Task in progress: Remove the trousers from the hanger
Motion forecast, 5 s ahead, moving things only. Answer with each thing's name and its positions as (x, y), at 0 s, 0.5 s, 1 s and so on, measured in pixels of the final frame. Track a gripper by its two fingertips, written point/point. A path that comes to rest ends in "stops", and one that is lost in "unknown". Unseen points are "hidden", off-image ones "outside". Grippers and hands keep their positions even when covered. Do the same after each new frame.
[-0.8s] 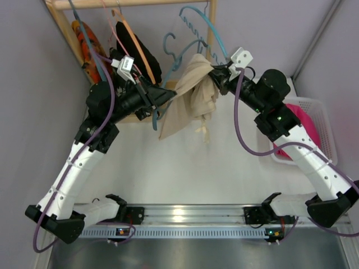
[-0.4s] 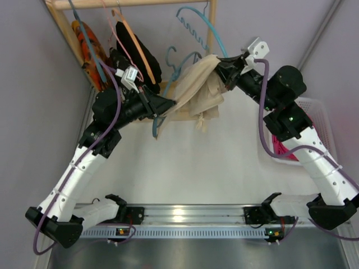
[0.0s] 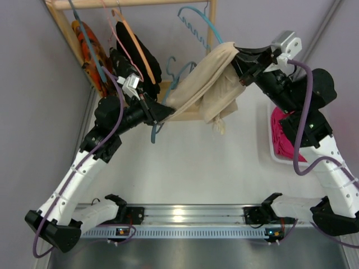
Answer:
beige trousers: (210, 86) (252, 91) (312, 115) (309, 116) (307, 117) (301, 123) (294, 128) (294, 129) (297, 129) stops
grey-blue plastic hanger: (171, 96) (171, 101) (171, 101) (168, 94) (163, 87) (161, 81) (160, 60) (163, 42) (172, 38) (179, 38) (179, 36)
robot's left gripper: (173, 108)/(174, 108) (173, 114)/(174, 114) (174, 114)/(175, 114) (172, 107)/(173, 107) (163, 102)/(164, 102) (166, 96)/(167, 96) (168, 73)/(169, 72) (169, 47)/(171, 47) (179, 42)/(181, 42) (187, 46)/(189, 46) (170, 62)/(189, 63)
robot's right gripper: (225, 48)/(225, 48) (272, 34)/(272, 34) outside outside (358, 77)/(358, 77) (321, 96)/(321, 96) (295, 114)/(302, 114) (294, 106)/(318, 107) (298, 94)/(324, 94) (297, 91)/(324, 90) (293, 90)/(319, 89)

